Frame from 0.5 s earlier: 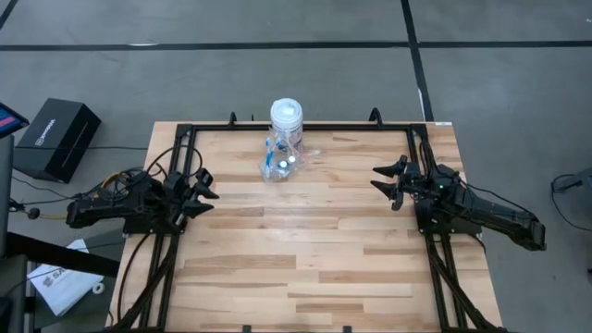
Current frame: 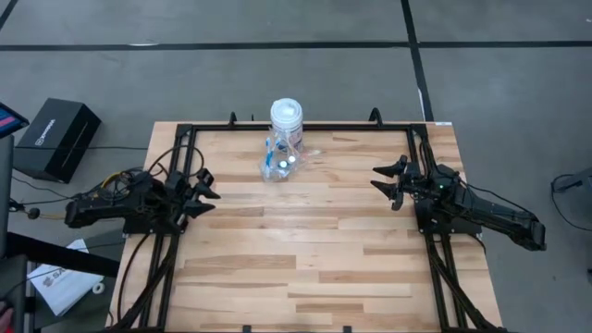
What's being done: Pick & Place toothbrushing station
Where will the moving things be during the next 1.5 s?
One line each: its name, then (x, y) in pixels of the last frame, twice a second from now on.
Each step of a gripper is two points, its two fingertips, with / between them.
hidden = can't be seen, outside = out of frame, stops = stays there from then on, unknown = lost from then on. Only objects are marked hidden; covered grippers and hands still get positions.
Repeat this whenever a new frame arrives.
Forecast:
robot's left gripper: (220, 198)/(215, 207) (228, 201)/(223, 209) (235, 204)/(231, 212) (238, 206)/(235, 213)

